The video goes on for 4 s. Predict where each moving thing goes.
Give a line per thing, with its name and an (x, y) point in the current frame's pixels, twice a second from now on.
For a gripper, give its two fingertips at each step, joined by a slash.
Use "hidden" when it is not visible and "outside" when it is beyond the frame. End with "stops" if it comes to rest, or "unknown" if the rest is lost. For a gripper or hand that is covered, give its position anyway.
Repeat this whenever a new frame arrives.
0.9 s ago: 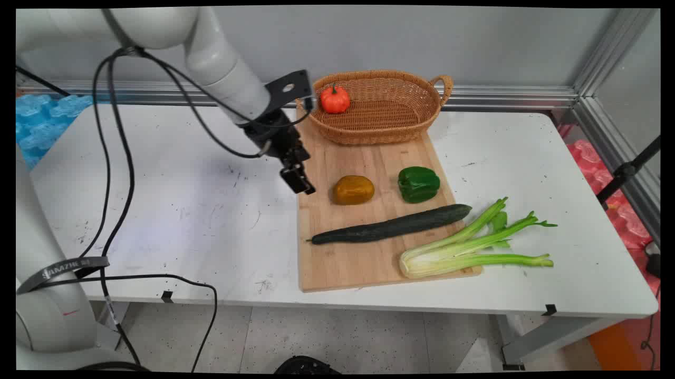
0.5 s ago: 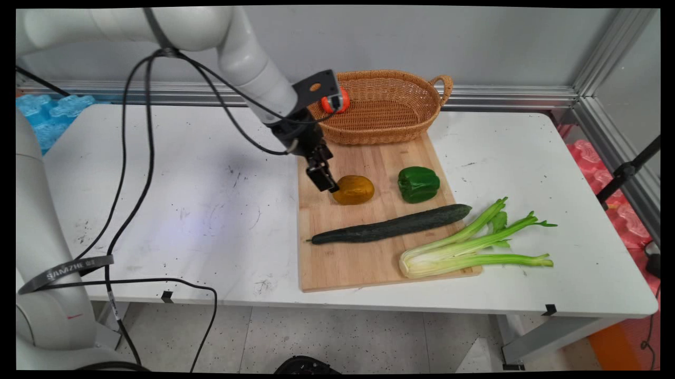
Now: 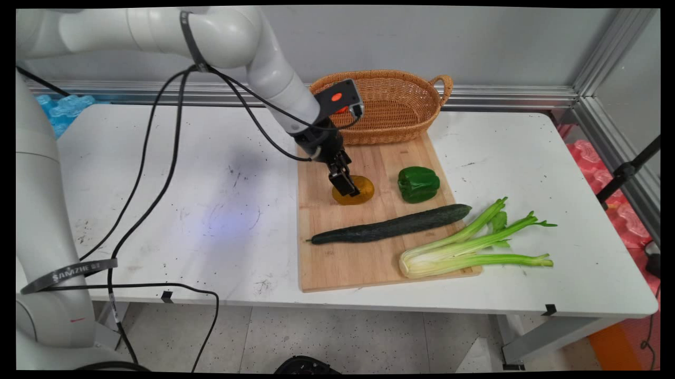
yellow-brown potato: (353, 189) (353, 189) (359, 181) (365, 171) (378, 139) (392, 105) (387, 95) (377, 92) (369, 89)
black robot gripper: (350, 197)/(346, 181) (353, 201)/(351, 178) (359, 191)/(357, 170) (366, 181)/(363, 162) (380, 148)/(376, 130) (396, 113)/(390, 96) (391, 104)/(385, 88) (382, 101)/(377, 85) (373, 99)/(369, 83)

